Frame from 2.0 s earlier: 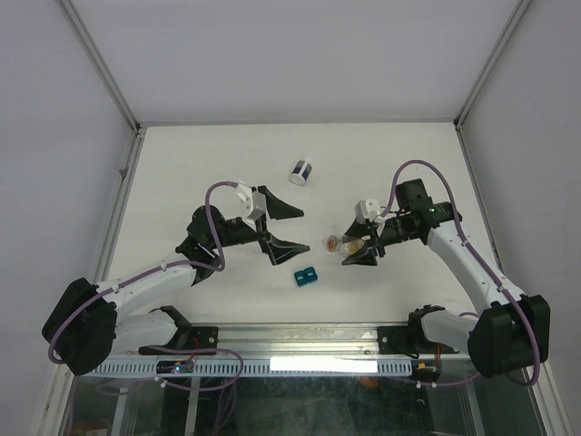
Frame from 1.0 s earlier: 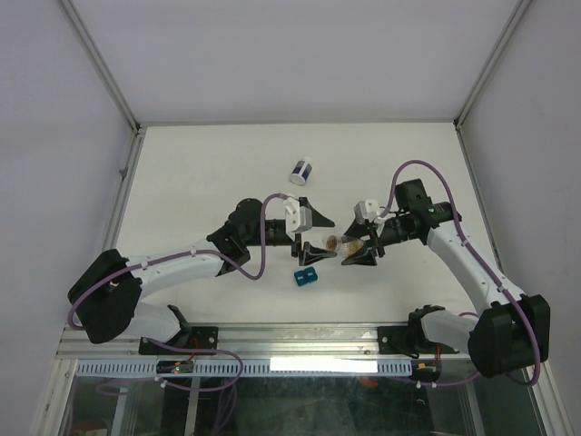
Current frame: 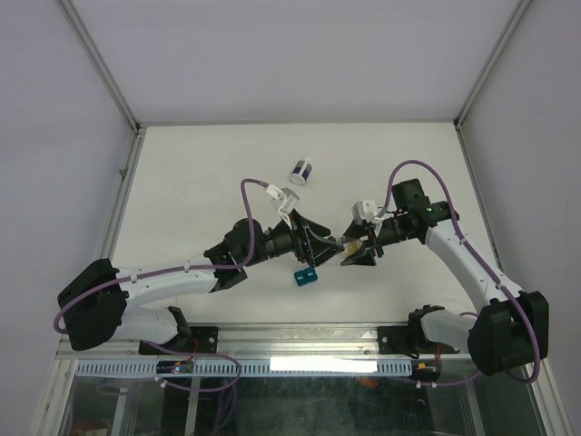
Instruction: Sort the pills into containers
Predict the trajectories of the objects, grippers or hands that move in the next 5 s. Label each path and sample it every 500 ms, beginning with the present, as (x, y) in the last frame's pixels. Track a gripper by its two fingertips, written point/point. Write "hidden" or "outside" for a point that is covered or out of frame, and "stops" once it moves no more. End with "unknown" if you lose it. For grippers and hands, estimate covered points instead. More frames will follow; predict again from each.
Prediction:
bottle cap with orange centre: (332, 243) (330, 244) (330, 245) (330, 246) (331, 245) (331, 243) (331, 241) (327, 238) (302, 231) (246, 231) (208, 231)
robot's left gripper: (330, 231)/(344, 246) (314, 232)/(326, 265) (327, 228)/(334, 262) (332, 235)/(335, 253) (333, 240)/(337, 252) (332, 241)/(339, 248) (329, 240)/(337, 245) (325, 240)/(334, 242) (303, 222)/(312, 222) (226, 225)/(235, 219) (204, 232)/(214, 221)

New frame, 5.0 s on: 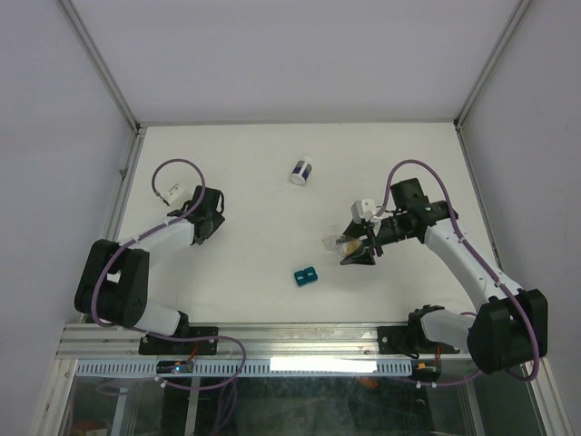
clear pill bottle: (347, 245) (363, 199) (397, 127) (404, 127) (367, 195) (362, 230) (358, 238) (356, 238) stops
robot's left gripper: (203, 233)/(215, 221) (208, 223)/(226, 205) (245, 208)/(260, 209) (257, 200)/(266, 212) (278, 220)/(295, 246) (268, 225)/(289, 248) stops
robot's right gripper: (340, 261)/(336, 243) (353, 203)/(360, 187) (375, 134)/(382, 116) (384, 131)/(389, 114) (355, 212)/(358, 195) (355, 247)/(355, 231) (358, 253)/(358, 239) stops

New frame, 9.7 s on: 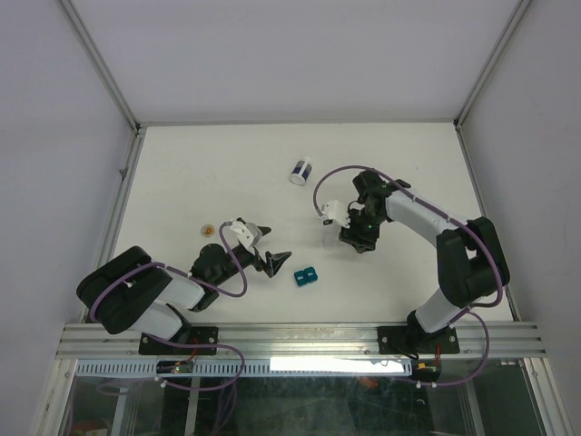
clear pill bottle: (350, 236) (350, 237) (350, 237) (349, 237) (349, 236) (349, 236) (349, 237) (350, 237) (345, 228) (340, 216) (336, 207)
robot's left gripper: (271, 229)/(291, 252) (271, 229)/(291, 252) (271, 228)/(291, 251) (271, 228)/(291, 251) (271, 228)/(291, 251) (271, 228)/(291, 251) (271, 228)/(291, 251) (271, 228)/(291, 251) (271, 228)/(291, 251) (269, 213)/(287, 218) (221, 218)/(243, 211)
robot's right gripper: (359, 251)/(360, 236) (359, 251)/(359, 236) (358, 251)/(360, 237) (358, 251)/(359, 236) (358, 251)/(360, 237) (358, 251)/(360, 236) (358, 252)/(360, 237) (358, 252)/(360, 237) (356, 248)/(358, 233) (332, 231)/(334, 216) (324, 221)/(325, 207)

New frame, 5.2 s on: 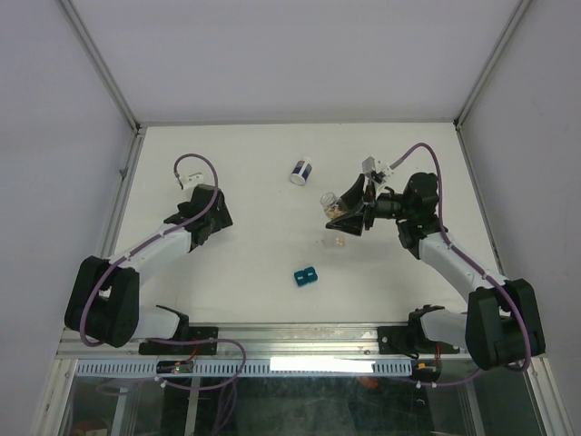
clear pill bottle: (335, 207) (339, 206) (340, 206) (343, 209) (348, 218) (342, 224) (340, 226) (340, 227) (342, 230) (337, 228) (335, 228)
bottle cap with orange centre: hidden hidden hidden hidden (303, 216) (315, 213) (324, 219) (328, 219) (330, 222) (325, 222) (323, 222)
robot's left gripper: (204, 226)/(224, 218) (198, 231)/(217, 225) (201, 231)/(214, 227) (238, 219)/(248, 217) (299, 215)/(302, 217) (317, 211)/(320, 213) (324, 215)/(327, 218) (326, 216)/(332, 219) (330, 220)/(335, 226) (332, 220)/(332, 248) (312, 222)/(319, 256)
robot's right gripper: (326, 222)/(326, 208) (330, 221)/(330, 207) (331, 221)/(331, 207) (334, 226)/(333, 211) (339, 233)/(337, 215) (333, 240)/(332, 223) (330, 242)/(330, 225) (331, 240)/(332, 224) (333, 244)/(334, 229) (330, 244)/(329, 228) (329, 243)/(328, 227)

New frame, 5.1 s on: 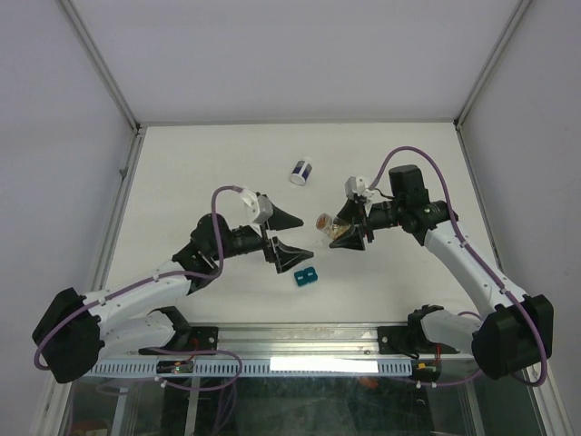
robot's left gripper: (303, 222)/(313, 252) (301, 205)/(317, 211) (319, 216)/(333, 220) (324, 220)/(333, 223) (328, 223)/(336, 227) (333, 226)/(338, 236) (338, 220)/(340, 252) (309, 212)/(322, 243) (317, 216)/(330, 226) (319, 221)/(335, 228) (327, 223)/(337, 229)

